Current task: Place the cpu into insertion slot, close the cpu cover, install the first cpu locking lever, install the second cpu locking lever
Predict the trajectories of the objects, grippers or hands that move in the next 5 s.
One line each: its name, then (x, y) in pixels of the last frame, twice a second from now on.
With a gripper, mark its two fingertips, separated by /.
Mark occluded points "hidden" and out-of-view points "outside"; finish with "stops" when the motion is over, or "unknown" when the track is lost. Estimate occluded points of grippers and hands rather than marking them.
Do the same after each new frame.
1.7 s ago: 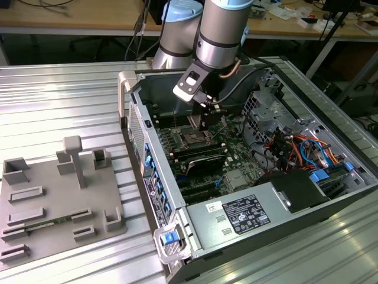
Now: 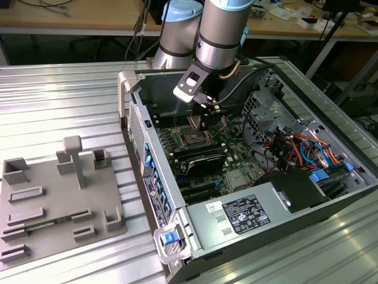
square silver CPU: (196, 121) (195, 122) (194, 123) (194, 124) (193, 126) (193, 128) (193, 129) (193, 130) stops
gripper: (204, 127)/(197, 114) (203, 127)/(196, 114) (202, 127)/(195, 115) (202, 128)/(195, 116) (201, 130)/(194, 117) (199, 132)/(193, 120) (198, 135)/(192, 122) (198, 135)/(192, 123) stops

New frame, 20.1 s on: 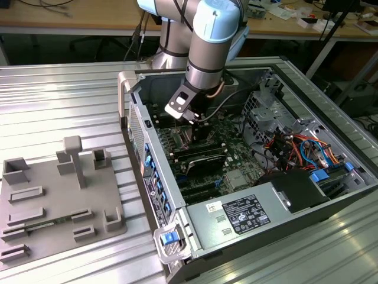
gripper: (196, 139)/(188, 121) (196, 139)/(188, 121) (196, 139)/(188, 121) (197, 139)/(189, 122) (198, 139)/(189, 121) (199, 138)/(190, 120) (199, 137)/(190, 120) (200, 136)/(191, 118) (198, 132)/(193, 121) (197, 129)/(195, 124) (196, 126)/(196, 126)

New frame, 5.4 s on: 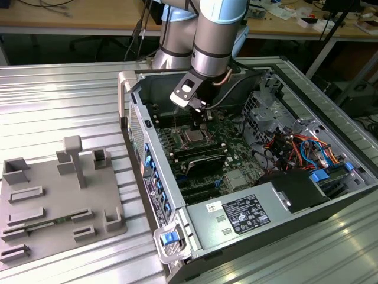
gripper: (196, 126)/(196, 126) (196, 126)/(196, 126) (196, 127)/(196, 127) (195, 129)/(195, 129) (194, 130)/(194, 130) (195, 127)/(195, 127) (197, 122)/(197, 122) (199, 117)/(199, 117) (201, 114)/(201, 114) (205, 113)/(205, 113) (210, 112)/(210, 111)

